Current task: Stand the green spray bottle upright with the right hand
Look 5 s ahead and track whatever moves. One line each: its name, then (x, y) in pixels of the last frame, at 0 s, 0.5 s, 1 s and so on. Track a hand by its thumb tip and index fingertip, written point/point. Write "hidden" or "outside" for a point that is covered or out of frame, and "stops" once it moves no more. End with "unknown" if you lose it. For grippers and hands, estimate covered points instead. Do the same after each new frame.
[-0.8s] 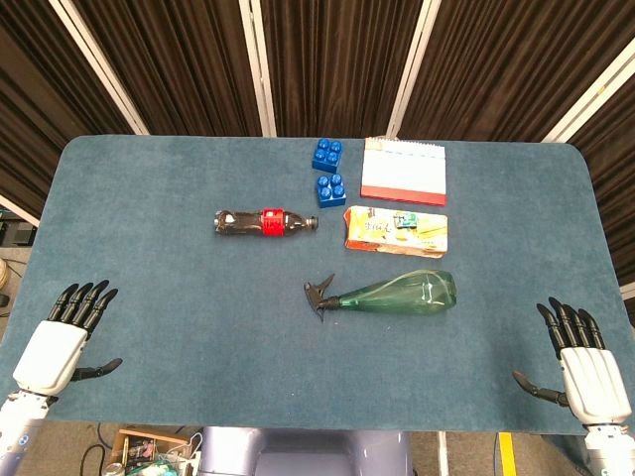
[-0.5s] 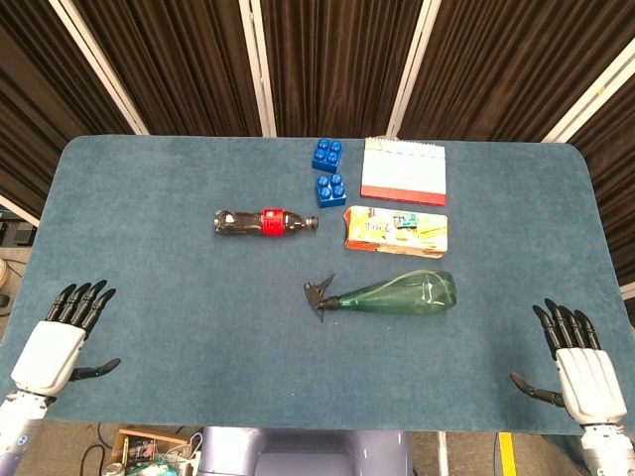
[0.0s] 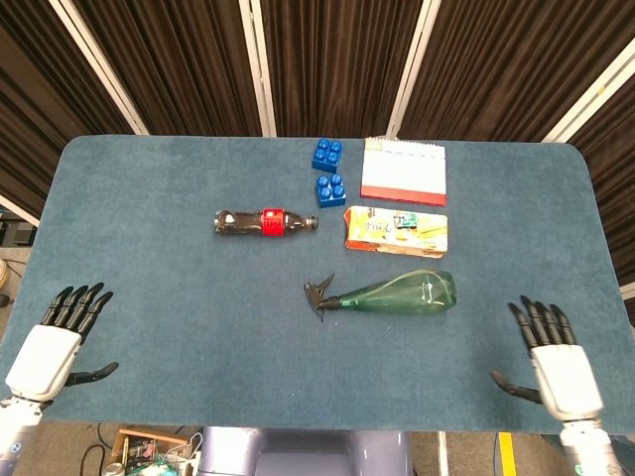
green spray bottle: (393, 295) (393, 295) (393, 295) (393, 295) (393, 294) (397, 294) (406, 292) (395, 281) (405, 277) (421, 274) (429, 285)
left robot hand: (118, 364)/(112, 293) (118, 360)/(111, 289) (116, 358)/(109, 288) (114, 353)/(105, 284) (110, 348)/(99, 279) (106, 344)/(94, 275) (108, 343)/(96, 275) (110, 345)/(98, 276) (111, 347)/(101, 278) (116, 350)/(107, 281) (120, 355)/(114, 285)
right robot hand: (491, 373)/(509, 303) (432, 359)/(430, 294) (375, 345)/(361, 290) (365, 330)/(353, 273) (365, 320)/(355, 267) (367, 310)/(357, 261) (370, 298)/(361, 251) (365, 289)/(362, 249) (380, 285)/(386, 249) (405, 282)/(421, 249) (420, 289)/(436, 262)

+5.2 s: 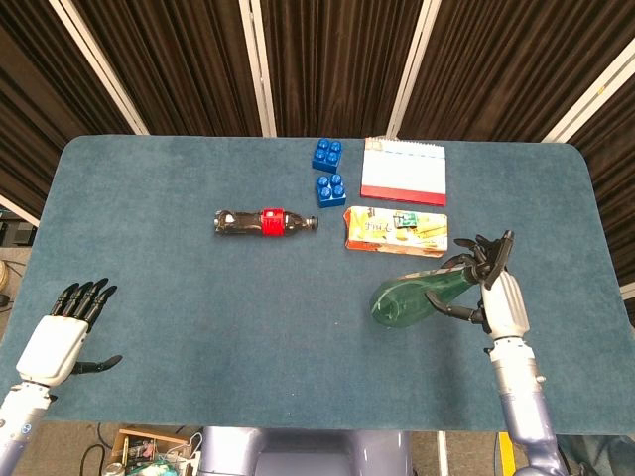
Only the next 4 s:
green spray bottle: (433, 292) (416, 299) (410, 305) (404, 312) (401, 317) (400, 319) (392, 315) (384, 308) (384, 308)
right robot hand: (426, 292)/(440, 267) (408, 303)/(422, 278) (401, 314)/(416, 287) (395, 319)/(409, 292) (391, 337)/(407, 277) (391, 343)/(408, 274) (383, 341)/(399, 272) (388, 336)/(405, 265) (422, 332)/(441, 262)

